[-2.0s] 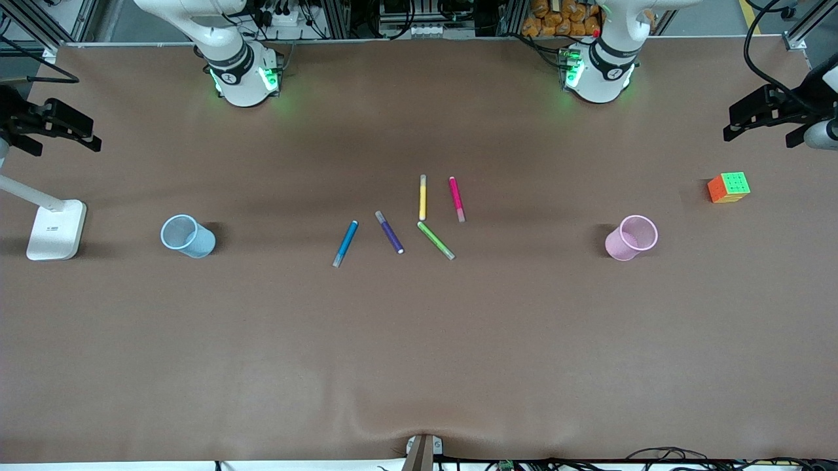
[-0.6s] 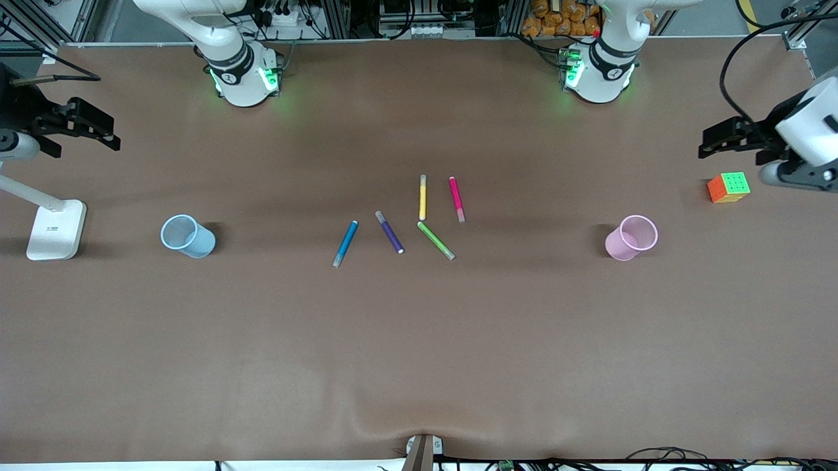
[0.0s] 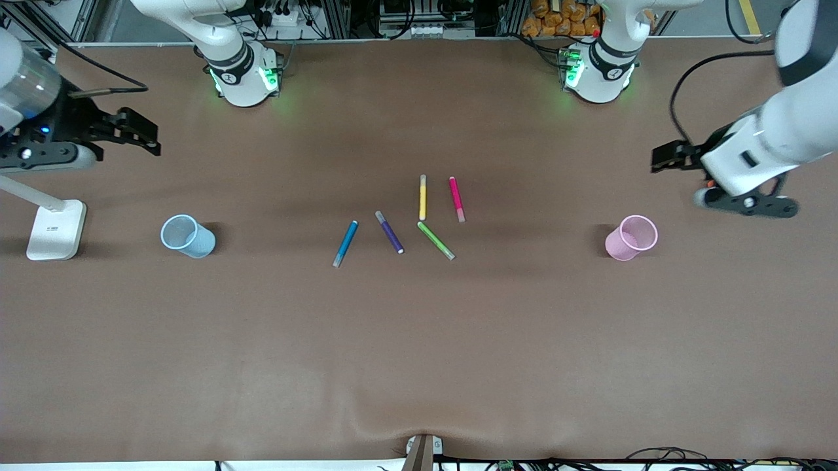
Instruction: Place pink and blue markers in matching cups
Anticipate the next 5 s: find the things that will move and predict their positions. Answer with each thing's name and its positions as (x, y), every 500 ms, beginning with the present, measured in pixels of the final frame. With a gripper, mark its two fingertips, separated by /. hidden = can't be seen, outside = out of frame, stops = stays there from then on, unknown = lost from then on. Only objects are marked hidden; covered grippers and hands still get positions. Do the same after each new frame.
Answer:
blue marker: (346, 243) (346, 243) (346, 243) (346, 243) (346, 243) (346, 243) (346, 243) (338, 245) (296, 251) (246, 252) (207, 249)
robot's left gripper: (656, 171)/(705, 177) (596, 195)/(641, 200) (549, 198)/(589, 198) (501, 203)/(538, 201) (470, 205)/(501, 202) (459, 214)/(485, 211) (458, 221)/(477, 219) (457, 222)/(472, 220) (456, 220)/(467, 218) (464, 223)/(469, 222) (504, 238)/(510, 237)
robot's right gripper: (105, 156)/(158, 151) (147, 169)/(198, 166) (229, 207)/(275, 209) (288, 242)/(326, 251) (311, 250)/(346, 259) (326, 249)/(358, 257) (328, 253)/(351, 259) (336, 258)/(342, 259) (295, 270)/(302, 270) (246, 270)/(253, 267) (215, 263)/(220, 257)

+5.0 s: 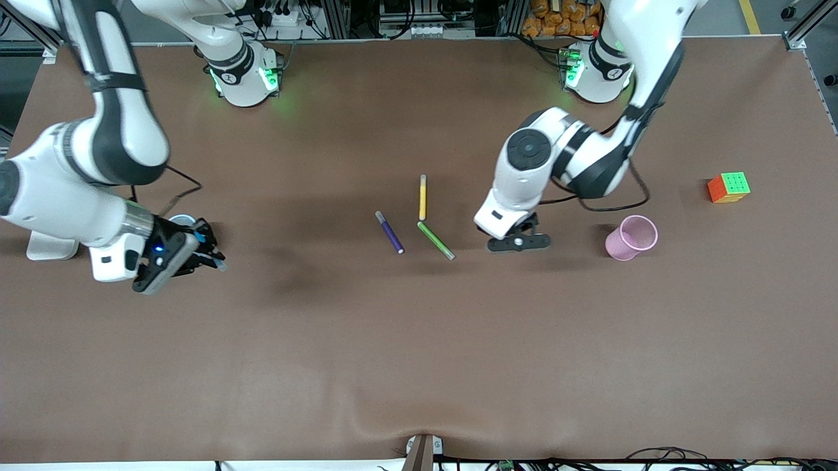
blue marker: (208, 250) (194, 242) (184, 234) (185, 236) stops
pink marker: hidden hidden hidden hidden (652, 239) (644, 239) (639, 238) stops
robot's left gripper: (500, 237)/(506, 236) (584, 255)/(592, 256) (617, 248)/(625, 249) (648, 255)/(656, 257) (651, 259)/(659, 260) (638, 257)/(645, 258) (635, 256)/(644, 257) (637, 255)/(677, 262) (648, 248)/(695, 255) (660, 243)/(710, 250) (672, 226)/(725, 232)
robot's right gripper: (217, 264)/(222, 258) (194, 243)/(196, 236) (189, 233)/(189, 226) (185, 227)/(185, 219) (171, 239)/(171, 210) (130, 245)/(141, 202) (84, 230)/(121, 194) (33, 187)/(88, 172) (52, 159)/(103, 159) stops

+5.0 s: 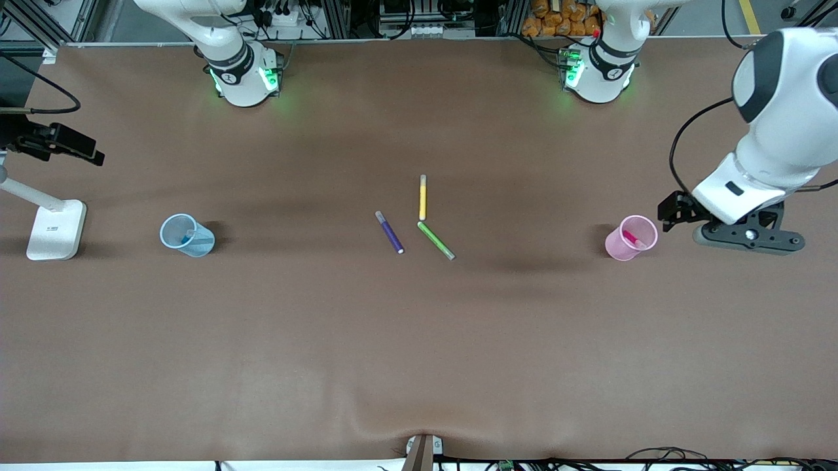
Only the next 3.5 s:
robot's left gripper: (670, 229)/(723, 235) (699, 194)/(753, 197) (728, 149)/(786, 150) (735, 131)/(794, 131) (745, 135)/(804, 139) (740, 141)/(798, 139) (739, 144)/(796, 141) (738, 150)/(795, 147)
robot's right gripper: (51, 157)/(101, 161) (39, 156)/(88, 162) (35, 153)/(84, 159) stops

